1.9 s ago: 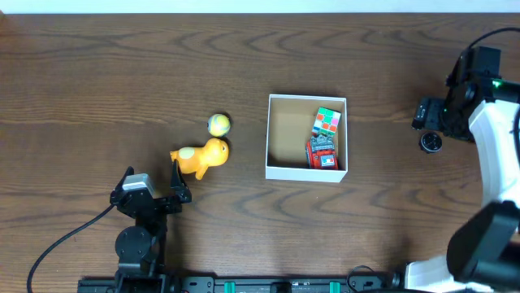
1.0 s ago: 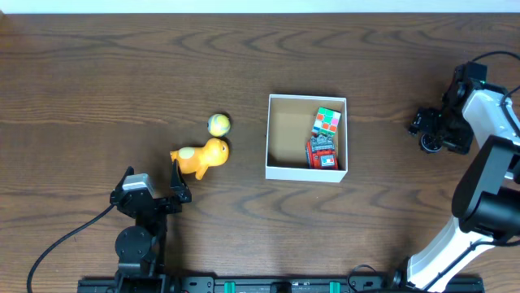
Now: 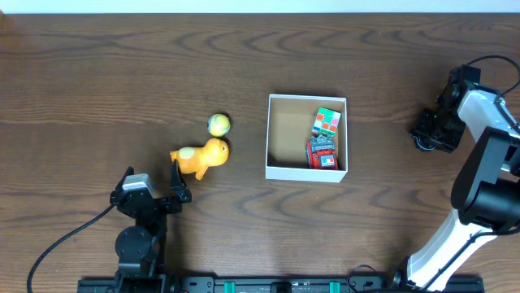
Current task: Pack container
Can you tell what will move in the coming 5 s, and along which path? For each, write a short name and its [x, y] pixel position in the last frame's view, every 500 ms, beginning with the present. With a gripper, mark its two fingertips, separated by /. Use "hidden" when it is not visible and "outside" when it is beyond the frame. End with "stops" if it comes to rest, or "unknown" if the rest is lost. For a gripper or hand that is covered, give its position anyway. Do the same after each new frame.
small black round cap: [426, 141] [427, 130] hidden hidden hidden hidden [329, 122] stops
robot's right gripper: [415, 137]/[435, 146] [418, 133]/[437, 142] [382, 101]/[403, 105] [315, 103]/[336, 101] [311, 108]/[331, 103] [314, 119]/[335, 114] [314, 119]/[342, 112] [315, 105]/[345, 98] [370, 100]/[370, 100] [360, 109]/[360, 109] [354, 101]/[354, 101]

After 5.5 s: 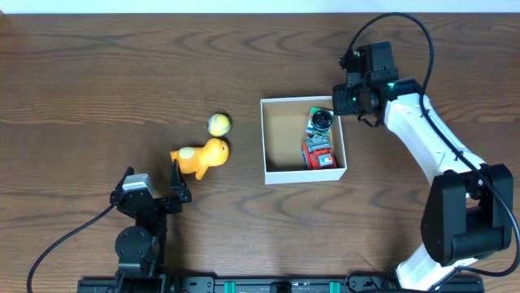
robot's left gripper: [133, 168]/[175, 162] [133, 168]/[175, 162] [133, 168]/[175, 162] [142, 166]/[183, 164] [154, 148]/[198, 154] [179, 158]/[215, 158] [180, 149]/[215, 141] [179, 166]/[205, 137] [184, 172]/[198, 135] [189, 170]/[197, 147] [192, 162]/[194, 156]
robot's right gripper: [338, 98]/[339, 98] [347, 107]/[385, 109] [359, 109]/[398, 112] stops

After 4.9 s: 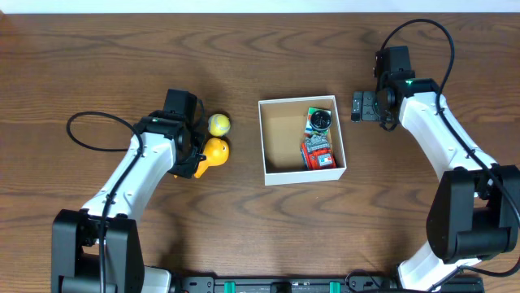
orange toy animal: [201, 158] [201, 156] [212, 140] [252, 134] [283, 136] [285, 139] [284, 141] [288, 144] [284, 142] stops
robot's left gripper: [192, 162]/[194, 155] [193, 159]/[193, 158] [193, 139]/[194, 138] [244, 128]/[245, 128] [278, 132]/[279, 132] [272, 130]/[272, 131] [278, 136]/[278, 136] [280, 139]/[282, 140] [271, 134]/[291, 146] [243, 122]/[268, 130] [190, 111]/[216, 108]

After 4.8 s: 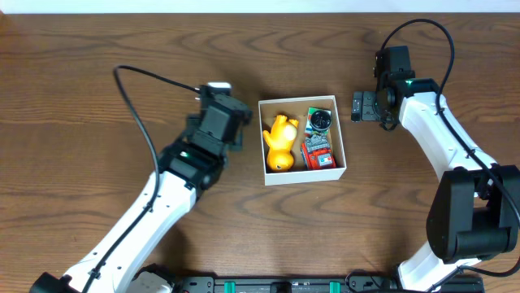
small yellow ball: hidden hidden hidden hidden hidden hidden [225, 132] [239, 133] [243, 141] [237, 151] [230, 157]
robot's left gripper: [202, 117]/[229, 117] [188, 106]/[228, 106] [190, 118]/[227, 121] [203, 117]/[236, 121] [203, 118]/[229, 121] [211, 121]/[219, 122] [212, 104]/[213, 104] [204, 103]/[237, 108] [211, 118]/[240, 123] [217, 128]/[246, 133] [219, 137]/[248, 139]

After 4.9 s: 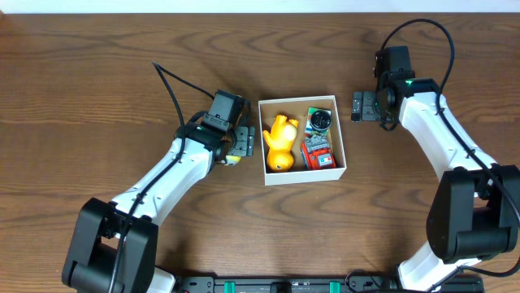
small yellow ball: [231, 155] [228, 166] [228, 175] [227, 183] [224, 195] [214, 219] [197, 238] [200, 246] [218, 247] [232, 252] [241, 256]
robot's left gripper: [219, 136]/[248, 139] [218, 148]/[246, 150] [208, 158]/[237, 157] [211, 166]/[240, 165] [206, 184]/[236, 181] [210, 197]/[243, 195] [201, 204]/[235, 203] [188, 203]/[226, 200] [185, 230]/[222, 227] [211, 227]/[247, 229] [219, 241]/[254, 248]

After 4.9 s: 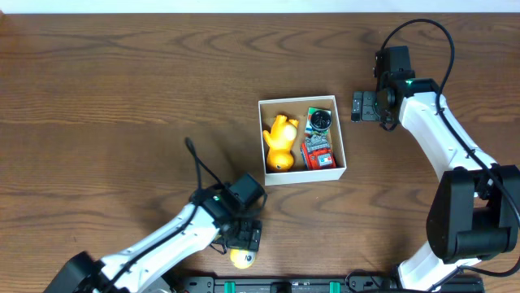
small yellow ball: [243, 256] [235, 258] [231, 257] hidden hidden hidden hidden [301, 161] stops
robot's left gripper: [218, 237]/[254, 243] [219, 251]/[254, 259] [222, 257]/[250, 263] [234, 254]/[238, 255] [265, 165]/[272, 167] [278, 115]/[285, 116] [275, 122]/[300, 128] [268, 124]/[301, 132] [164, 84]/[202, 72] [113, 113]/[151, 91] [114, 118]/[152, 95]

